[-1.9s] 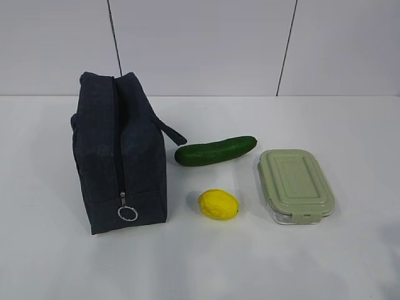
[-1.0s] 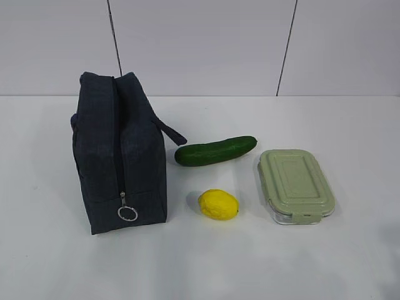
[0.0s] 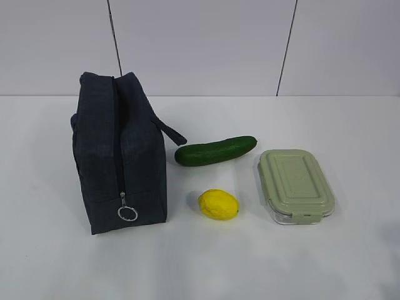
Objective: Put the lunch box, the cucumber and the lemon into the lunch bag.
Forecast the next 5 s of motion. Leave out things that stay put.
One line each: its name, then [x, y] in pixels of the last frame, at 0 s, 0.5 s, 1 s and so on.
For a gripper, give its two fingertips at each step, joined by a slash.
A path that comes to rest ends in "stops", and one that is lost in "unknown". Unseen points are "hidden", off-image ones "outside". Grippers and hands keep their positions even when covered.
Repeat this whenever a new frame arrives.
robot's right gripper: outside outside outside outside outside outside outside [382, 119]/outside [348, 128]/[375, 128] [314, 128]/[337, 130] [332, 110]/[350, 118]

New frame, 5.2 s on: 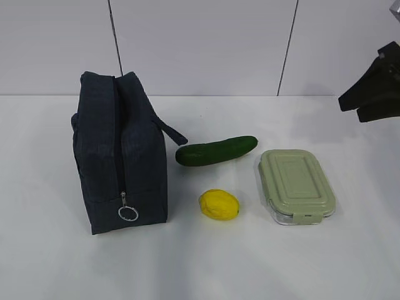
green-lidded lunch box: [296, 186] [296, 186] [296, 186] [296, 186] [296, 186] [296, 186] [294, 186] [291, 187] [290, 189] [290, 191] [290, 178]
robot's right gripper: [343, 105]/[360, 114] [336, 129]/[351, 136] [330, 141]/[345, 147] [322, 149]/[338, 156] [318, 157]/[334, 163] [309, 167]/[327, 176] [302, 171]/[317, 182] [303, 171]/[313, 179] [303, 171]/[312, 179] [302, 172]/[311, 179] [302, 160]/[311, 168]

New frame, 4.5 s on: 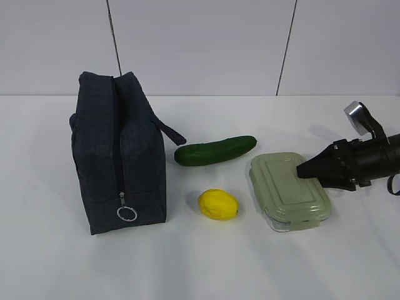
green-lidded lunch box: [290, 191] [290, 177] [296, 157] [309, 129] [313, 113] [306, 114] stops
robot's left gripper: outside outside outside outside outside outside outside outside [25, 84]/[47, 61] [56, 102]/[77, 83] [76, 108]/[92, 92]
robot's right gripper: [302, 172]/[311, 179] [302, 159]/[311, 167] [308, 143]/[317, 154] [324, 103]/[335, 116] [330, 84]/[341, 99] [318, 88]/[329, 102] stops

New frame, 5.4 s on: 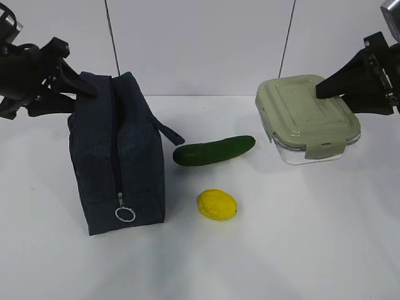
dark blue lunch bag: [121, 154] [120, 154] [127, 157] [129, 159] [125, 158] [121, 157] [108, 154] [109, 150] [117, 143] [128, 139] [130, 144]
green-lidded lunch box: [308, 118] [308, 119] [315, 108] [296, 101] [243, 99] [189, 98] [161, 101] [154, 114] [145, 115] [145, 109] [139, 114]
robot's left gripper: [82, 106]/[95, 94] [90, 96]/[92, 94] [94, 97]/[94, 97] [109, 100]/[110, 99] [102, 102]/[103, 102] [97, 98]/[97, 98] [91, 85]/[92, 84] [118, 84]/[118, 83] [122, 75]/[123, 74] stops
robot's right gripper: [319, 91]/[330, 105] [319, 92]/[331, 106] [322, 91]/[335, 106] [304, 59]/[321, 74] [225, 53]/[245, 68] [174, 50]/[198, 64] [172, 71]/[195, 81] [171, 83]/[194, 90] [143, 85]/[167, 91] [149, 76]/[173, 83] [144, 90]/[167, 97]

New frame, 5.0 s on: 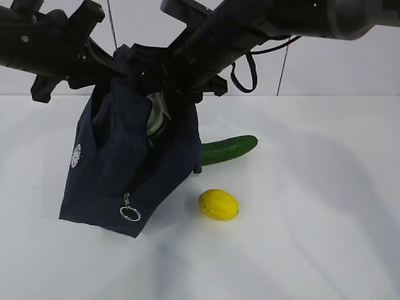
dark blue lunch bag: [130, 144] [120, 145] [125, 141] [125, 144] [112, 152] [97, 155] stops
green-lidded lunch box: [139, 114] [132, 113] [131, 133] [128, 147] [127, 151] hidden hidden hidden hidden hidden hidden
robot's left gripper: [125, 74]/[125, 74] [125, 75]/[125, 74] [124, 73]/[124, 72] [119, 70]/[120, 69] [85, 84]/[85, 83] [77, 95]/[77, 94] stops
robot's right gripper: [144, 90]/[167, 97] [139, 88]/[161, 97] [113, 101]/[135, 111] [108, 94]/[136, 108] [141, 61]/[166, 81] [177, 102]/[202, 110] [224, 137]/[249, 131] [225, 108]/[254, 118] [226, 128]/[251, 146] [221, 135]/[242, 154] [218, 139]/[237, 158]

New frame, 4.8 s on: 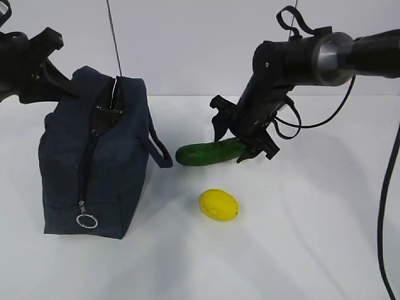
green cucumber: [216, 151] [214, 152] [213, 154] [212, 156] [211, 150] [209, 129] [195, 77] [147, 46] [126, 57] [107, 68] [113, 91]
robot's left gripper: [78, 94]/[78, 94] [78, 94]/[78, 94] [78, 94]/[78, 94] [78, 94]/[78, 94] [78, 94]/[78, 94] [78, 94]/[78, 94] [78, 94]/[78, 94] [79, 93]/[79, 93] [79, 91]/[79, 90] [76, 82]/[77, 82] [77, 82]/[78, 81]
robot's right gripper: [220, 139]/[240, 157] [217, 139]/[235, 158] [217, 143]/[234, 160] [219, 145]/[233, 158] [219, 149]/[233, 162] [210, 118]/[228, 127] [195, 51]/[215, 59] [145, 20]/[165, 34] [98, 32]/[122, 46] [102, 37]/[126, 50] [105, 63]/[128, 72]

